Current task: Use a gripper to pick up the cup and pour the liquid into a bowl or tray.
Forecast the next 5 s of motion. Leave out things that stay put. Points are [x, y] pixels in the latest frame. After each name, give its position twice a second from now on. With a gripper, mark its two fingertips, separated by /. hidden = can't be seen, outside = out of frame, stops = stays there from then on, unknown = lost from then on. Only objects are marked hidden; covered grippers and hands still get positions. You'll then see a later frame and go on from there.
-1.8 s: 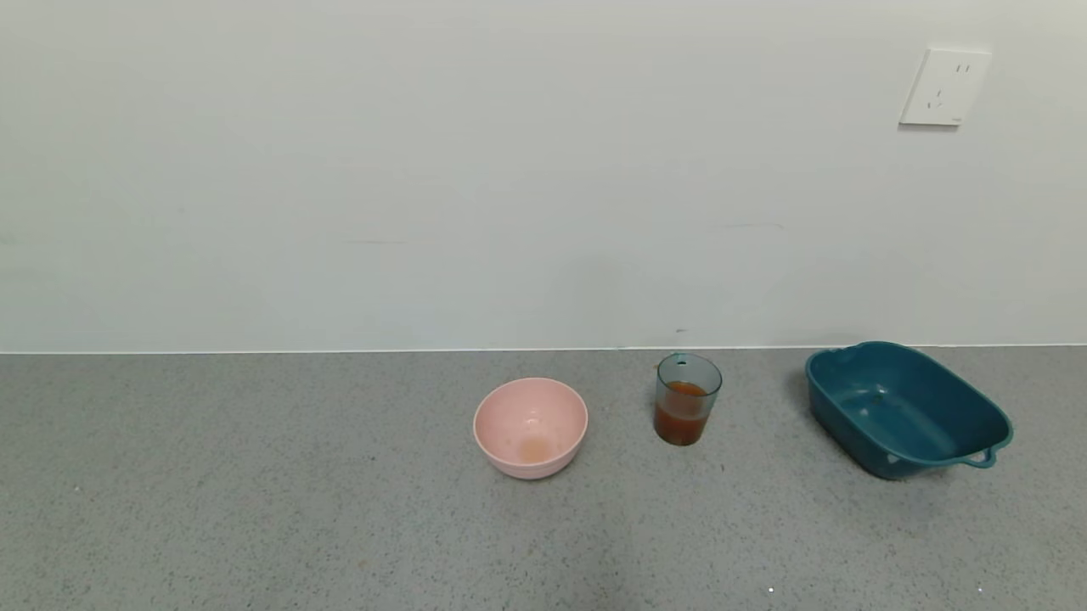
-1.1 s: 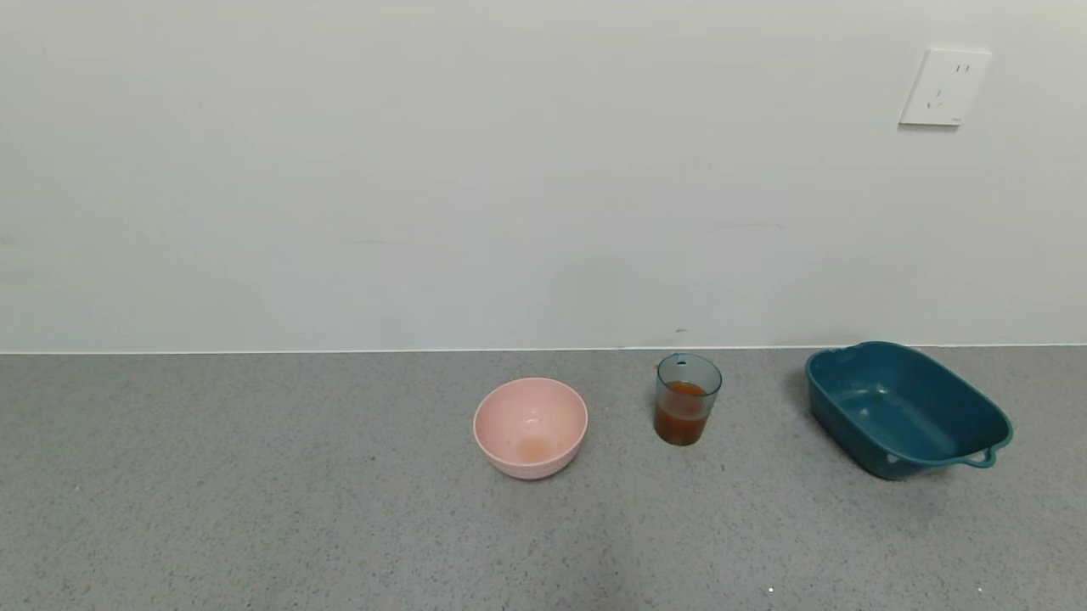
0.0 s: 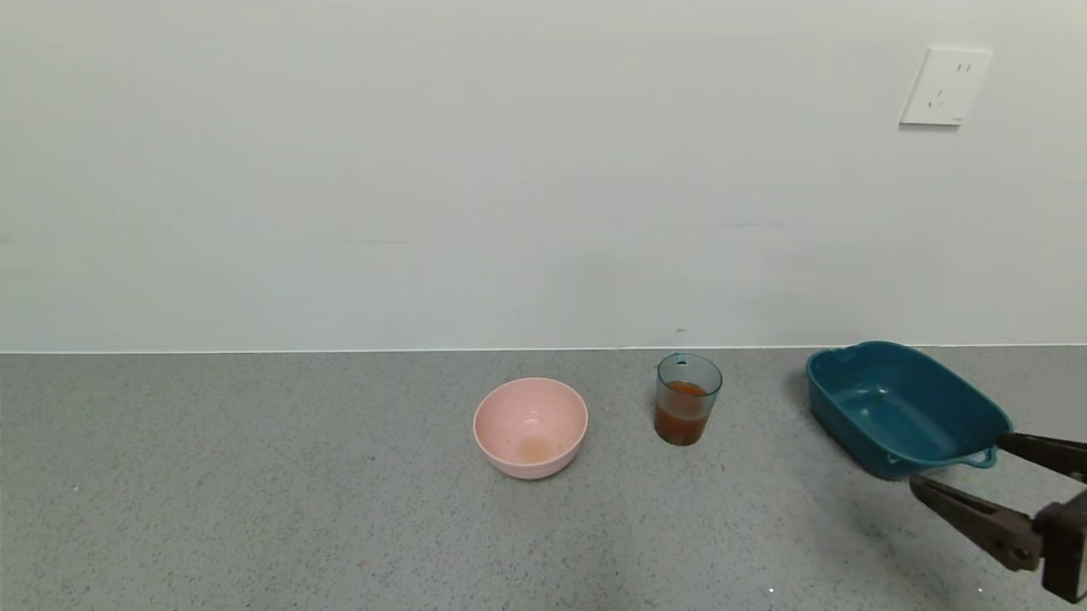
robot's right gripper: [920, 479]/[1003, 438] [793, 468]/[865, 433] [717, 458]/[783, 430] [694, 451]/[759, 433] [678, 439]/[743, 425] [669, 441]/[733, 429] [663, 436]/[726, 425] [661, 425]/[723, 415] [655, 415]/[716, 405] [650, 407]/[710, 398] [650, 399]/[709, 391]

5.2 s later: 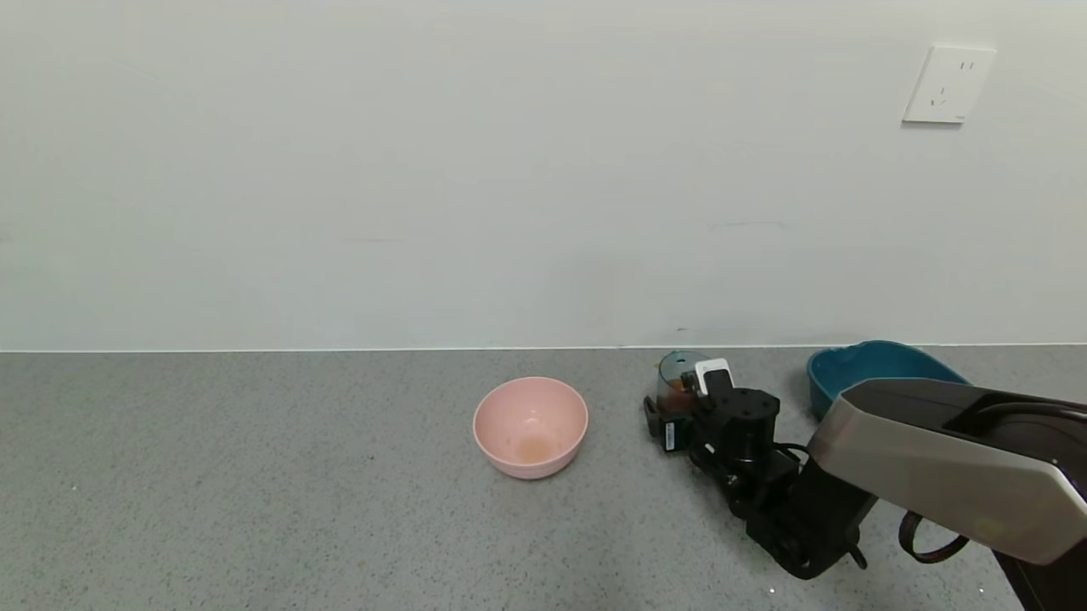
translucent blue cup: [686, 399] [686, 397] [686, 397] [696, 372] [734, 326] [831, 285] [909, 275] [976, 292] [998, 307] [1003, 316] [1007, 322]
robot's right gripper: [651, 399]/[710, 390] [656, 399]/[703, 392] [655, 399]/[703, 392] [662, 384]/[711, 376] [701, 334]/[753, 326] [789, 293]/[847, 284] [862, 287]/[925, 276] [930, 307]/[997, 291] [965, 328]/[1033, 304] [976, 340]/[1042, 309] [979, 349]/[1041, 314]

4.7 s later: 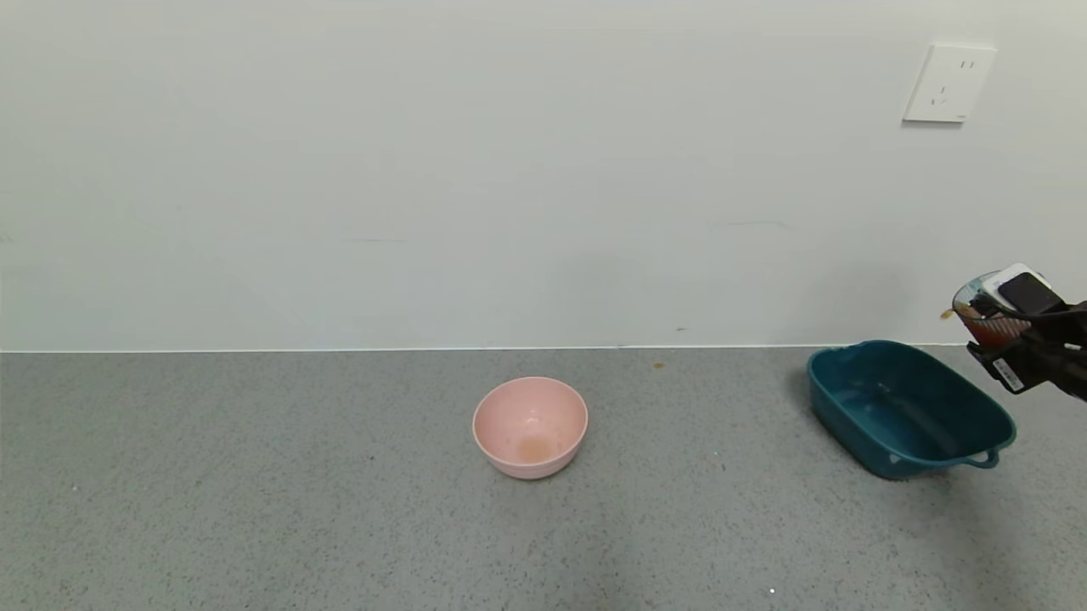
translucent blue cup: [1004, 319] [1010, 325] [1016, 330] [1027, 336] [1028, 338] [1026, 339] [1024, 338] [1017, 335] [1009, 333] stops
robot's right gripper: [979, 344]/[1044, 311] [981, 353]/[1041, 316] [1004, 362]/[1058, 319] [1023, 371]/[1070, 323] [1029, 372]/[1067, 319] [1036, 370]/[1063, 314] [1041, 365]/[1058, 307] [1041, 360]/[1049, 301] [1034, 353]/[1035, 294] stops

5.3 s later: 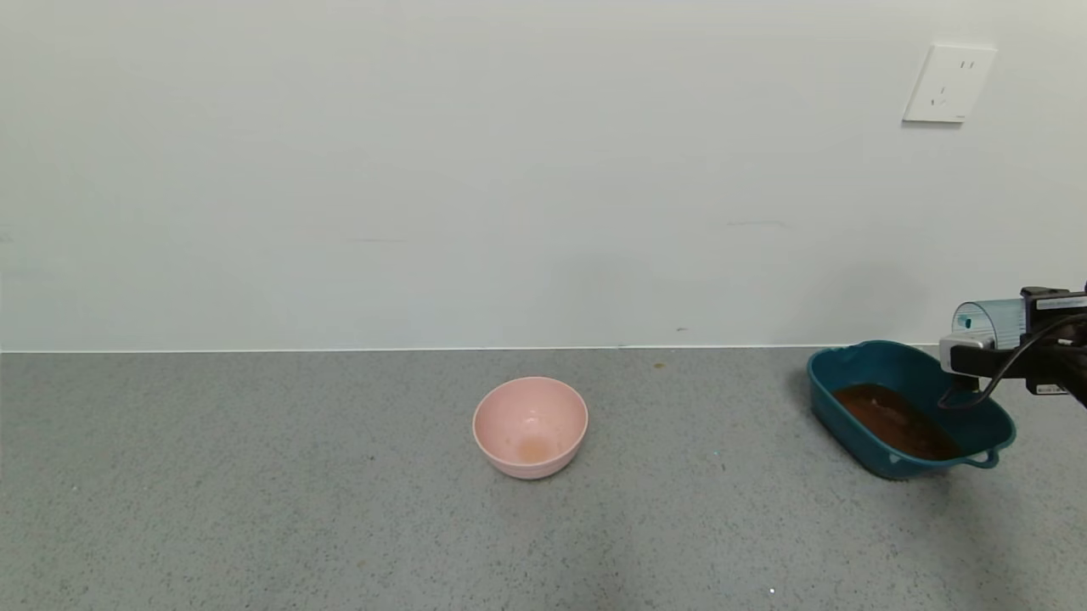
translucent blue cup: [1000, 334] [998, 345] [987, 350] [962, 347] [937, 344] [851, 348] [755, 355] [716, 374] [701, 389] stops
robot's right gripper: [1030, 354]/[1029, 296] [1017, 376]/[1031, 318] [1002, 387]/[1048, 338] [985, 395]/[1051, 362] [918, 368]/[992, 351] [806, 362]/[874, 356] [718, 362]/[778, 357] [687, 377]/[741, 374] [674, 391]/[724, 388] [670, 395]/[722, 392] [667, 397]/[726, 393]

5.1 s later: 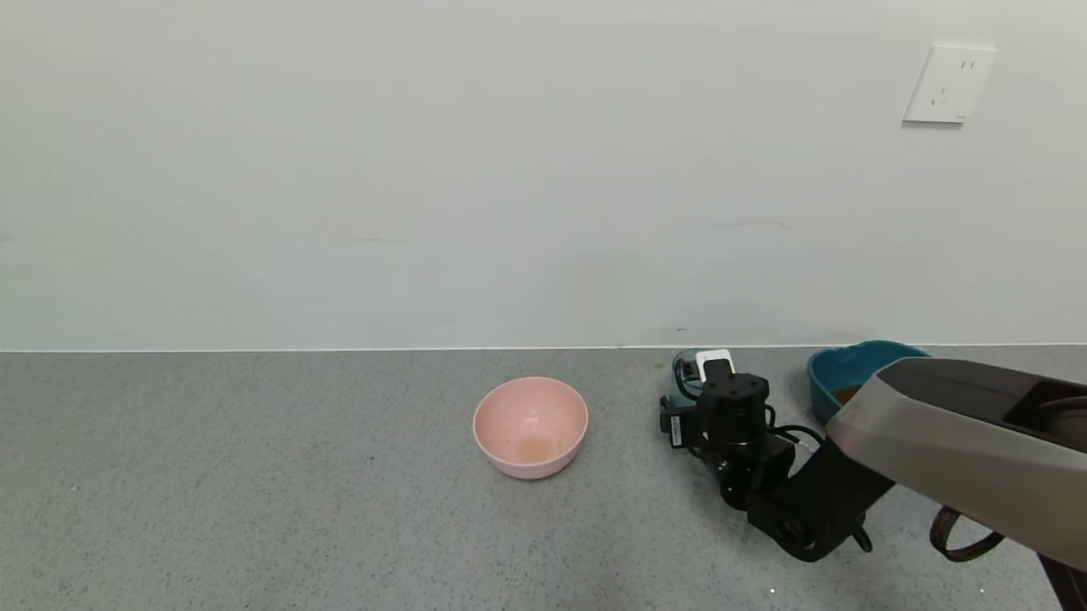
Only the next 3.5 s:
robot's right gripper: [667, 398]/[727, 393] [693, 396]/[764, 385] [789, 388]/[883, 372] [1040, 466]/outside outside outside outside outside

